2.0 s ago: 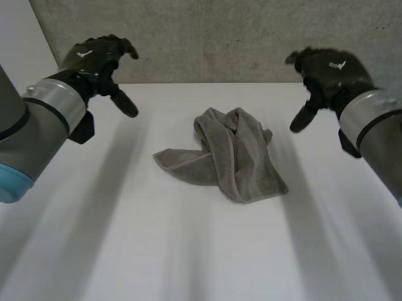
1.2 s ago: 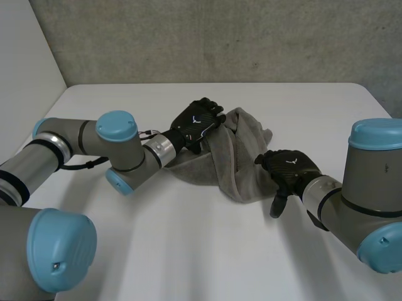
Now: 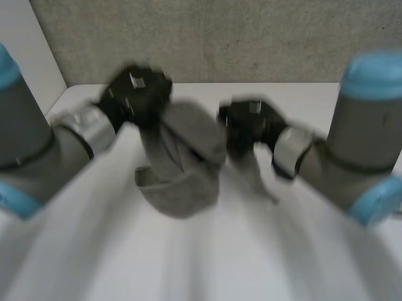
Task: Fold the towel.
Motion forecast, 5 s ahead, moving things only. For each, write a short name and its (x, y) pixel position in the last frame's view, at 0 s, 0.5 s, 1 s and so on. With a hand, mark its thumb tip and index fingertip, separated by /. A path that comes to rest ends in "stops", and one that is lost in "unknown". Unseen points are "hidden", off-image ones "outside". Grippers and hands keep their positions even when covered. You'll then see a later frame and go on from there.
gray towel: (192, 158) (198, 87) (197, 176) (201, 182) (200, 173) (193, 123) (187, 73) (185, 61) (195, 175) (195, 171) (192, 177)
left black-gloved robot hand: (154, 123)/(167, 100) (134, 50)/(151, 22) (163, 206)/(180, 176) (169, 180)/(198, 137) (163, 184)/(194, 159) (144, 141)/(167, 116) (125, 98)/(139, 72) (115, 91)/(122, 66) (132, 192)/(146, 171) (134, 177)/(151, 145) (119, 194)/(141, 158)
right black-gloved robot hand: (235, 149)/(222, 122) (261, 61)/(241, 28) (254, 185)/(232, 156) (268, 211)/(247, 183) (276, 201)/(254, 175) (281, 141)/(263, 117) (286, 81)/(272, 59) (286, 66)/(273, 45) (269, 200)/(247, 173) (268, 201)/(245, 175) (268, 205)/(245, 178)

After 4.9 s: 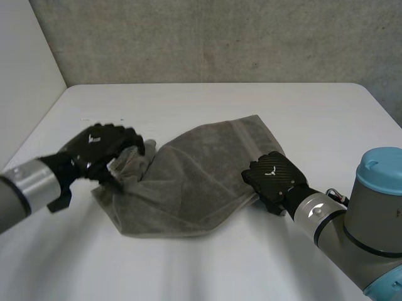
gray towel: (192, 177) (195, 174) (198, 171) (201, 169) (200, 163) (198, 153) (205, 91) (200, 106) (196, 131) (194, 144) (194, 142)
left black-gloved robot hand: (119, 189)/(142, 152) (116, 213)/(138, 182) (114, 229)/(136, 204) (122, 209)/(140, 190) (120, 178)/(134, 161) (98, 101)/(116, 81) (99, 24)/(117, 23) (125, 90)/(135, 76) (122, 147)/(130, 127) (108, 170)/(114, 149) (88, 155)/(92, 138)
right black-gloved robot hand: (268, 204)/(245, 177) (268, 207)/(245, 181) (267, 209)/(245, 184) (268, 208)/(247, 183) (271, 189)/(252, 164) (283, 118)/(264, 94) outside (265, 120)/(246, 102) (270, 155)/(254, 135) (277, 183)/(264, 162) (286, 190)/(277, 168)

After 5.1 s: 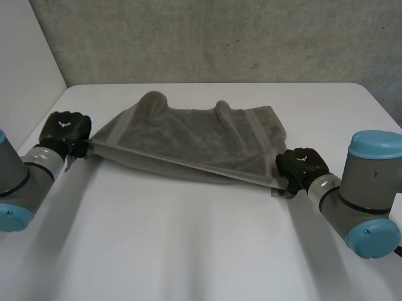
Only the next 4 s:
gray towel: (193, 142) (193, 134) (193, 126) (194, 126) (202, 146) (208, 106) (204, 129) (207, 156) (204, 150)
left black-gloved robot hand: (84, 152)/(87, 135) (77, 135)/(82, 118) (71, 119)/(77, 101) (71, 107)/(77, 90) (91, 111)/(99, 97) (105, 99)/(114, 87) (99, 135)/(106, 123) (96, 125)/(103, 114) (117, 123)/(123, 113)
right black-gloved robot hand: (288, 192)/(280, 169) (298, 154)/(289, 134) (308, 116)/(298, 99) (318, 90)/(305, 74) (322, 106)/(305, 86) (314, 100)/(299, 79) (323, 144)/(308, 123) (333, 119)/(316, 103) (309, 130)/(294, 112)

